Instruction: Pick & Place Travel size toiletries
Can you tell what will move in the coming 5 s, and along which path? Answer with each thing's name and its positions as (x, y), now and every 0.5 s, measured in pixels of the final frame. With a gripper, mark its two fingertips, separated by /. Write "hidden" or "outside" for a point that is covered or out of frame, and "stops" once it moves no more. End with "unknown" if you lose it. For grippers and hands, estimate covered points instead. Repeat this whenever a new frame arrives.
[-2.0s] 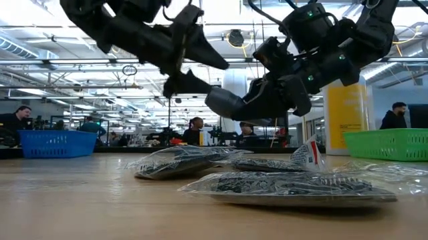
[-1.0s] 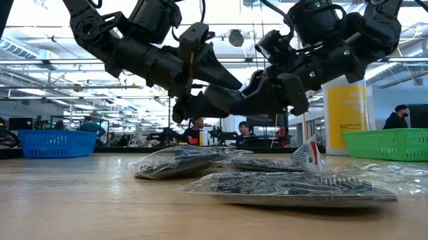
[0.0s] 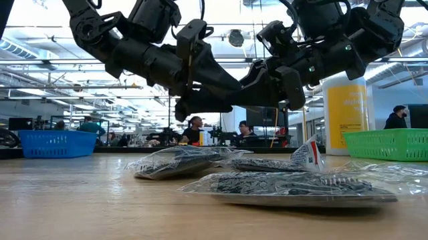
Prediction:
grey travel bottle: (233, 96) (234, 97) (234, 97) (233, 96) (232, 95) (233, 94) (169, 95) (113, 97) (72, 102) (71, 113) hidden
robot's left gripper: (235, 105)/(241, 84) (229, 104)/(237, 78) (229, 103)/(238, 79) (230, 96)/(239, 80) (230, 95)/(237, 84) (231, 93)/(237, 83) (182, 103)/(189, 100) (87, 96)/(100, 95) (65, 100)/(81, 106) (63, 107)/(79, 115) (54, 117)/(75, 129)
robot's right gripper: (229, 105)/(227, 98) (231, 110)/(230, 103) (232, 111)/(230, 103) (230, 106)/(230, 99) (230, 106)/(229, 99) (230, 108)/(230, 100) (241, 114)/(242, 100) (243, 106)/(245, 95) (243, 105)/(244, 95) (243, 106)/(245, 95) (245, 109)/(246, 97)

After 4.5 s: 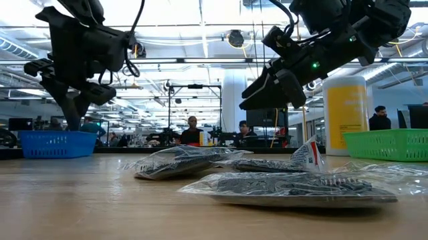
dark blue toiletry container: hidden hidden hidden hidden hidden hidden (219, 151) (272, 123) hidden hidden hidden
plastic-wrapped dark item on card: (185, 163) (185, 163) (185, 163) (185, 163) (185, 163) (182, 162) (194, 159) (204, 158) stops
robot's left gripper: (63, 107)/(79, 115) (54, 117)/(75, 129) (98, 102)/(117, 108) (179, 78)/(195, 72) (187, 109)/(205, 104) (163, 117)/(181, 115) (147, 117)/(166, 115) (160, 118)/(176, 116) (164, 119)/(180, 120) (166, 121)/(183, 122) (166, 121)/(183, 123)
robot's right gripper: (243, 106)/(245, 95) (245, 109)/(246, 97) (254, 108)/(242, 105) (267, 94)/(247, 96) (250, 121)/(234, 120) (214, 161)/(206, 155) (214, 174)/(208, 170) (245, 136)/(244, 135) outside outside outside

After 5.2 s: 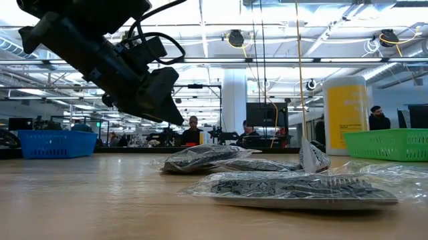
plastic-wrapped dark item on card: (204, 159) (204, 159) (204, 159) (204, 159) (202, 160) (199, 161) (152, 128) (96, 88) (50, 56) hidden hidden
robot's left gripper: (166, 121)/(183, 123) (191, 102)/(207, 99) (211, 84)/(221, 75) (205, 103)/(215, 89) (209, 151)/(225, 147) (170, 161)/(194, 151) (182, 163)/(184, 163) (167, 114)/(167, 114) (24, 41)/(24, 41) outside outside
robot's right gripper: outside (337, 61)/(319, 68) (309, 107)/(299, 110) (286, 162)/(278, 155) (275, 164)/(269, 157) (277, 166)/(271, 160) (277, 165)/(271, 160) (277, 166)/(271, 160) (276, 165)/(270, 159) stops

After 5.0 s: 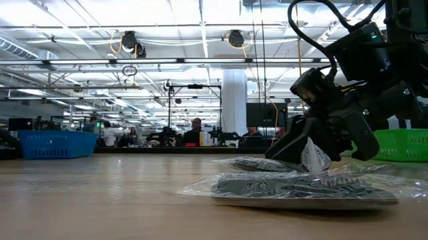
white and red toothpaste tube: (315, 157) (315, 157) (315, 157) (315, 158) (328, 155) (359, 141) (383, 131) (400, 135) hidden hidden hidden
plastic-wrapped round black item: (266, 165) (266, 165) (266, 165) (265, 165) (270, 166) (282, 167) stops
robot's left gripper: outside outside (57, 46)/(67, 21) (176, 70)/(191, 59) (227, 114)/(244, 108) (227, 117)/(243, 113) (227, 118)/(244, 114) (228, 118)/(244, 114) (230, 112)/(245, 108) (198, 85)/(208, 75) (219, 122)/(238, 115)
robot's right gripper: (275, 163)/(270, 158) (275, 163)/(270, 158) (316, 109)/(296, 113) (343, 132)/(305, 136) (321, 176)/(300, 171) (358, 126)/(356, 127) (371, 105)/(372, 105) (383, 128)/(392, 125) (320, 103)/(328, 106) (309, 120)/(302, 121) (318, 135)/(304, 133)

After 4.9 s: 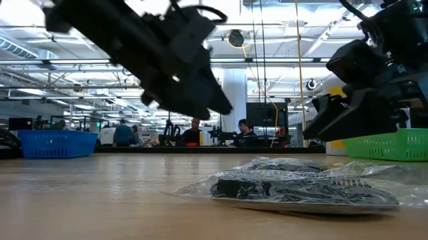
plastic-wrapped round black item: (284, 167) (284, 167) (282, 166) (274, 164) (264, 152) (263, 127) (257, 129) (273, 123) (279, 119) (278, 116) (251, 96)
robot's left gripper: (212, 117)/(230, 109) (238, 132)/(260, 122) (254, 152)/(277, 139) (258, 169)/(277, 162) (262, 151)/(262, 151) (254, 88)/(254, 88) (253, 82)/(253, 82) (246, 64)/(257, 56) (262, 100)/(282, 85) (266, 103)/(274, 98) (260, 103)/(261, 102)
robot's right gripper: (318, 137)/(305, 135) (319, 134)/(306, 133) (322, 137)/(308, 135) (322, 136)/(308, 135) (322, 136)/(309, 135) (315, 109)/(297, 121) (273, 123)/(269, 128) (282, 120)/(281, 120) (288, 111)/(286, 112) (286, 106)/(284, 107) (289, 99)/(284, 103)

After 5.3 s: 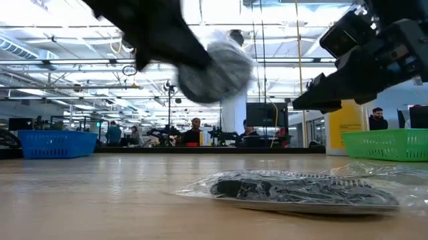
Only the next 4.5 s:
robot's left gripper: (211, 67)/(212, 65) (66, 11)/(66, 5) outside outside outside outside outside outside outside (117, 12)/(117, 11)
robot's right gripper: (302, 98)/(293, 104) (305, 100)/(297, 106) (304, 98)/(296, 104) (304, 98)/(296, 105) (304, 98)/(296, 104) (301, 100)/(293, 105) (300, 105)/(292, 108) (292, 102)/(286, 104) (327, 95)/(308, 101) (387, 137)/(323, 140)

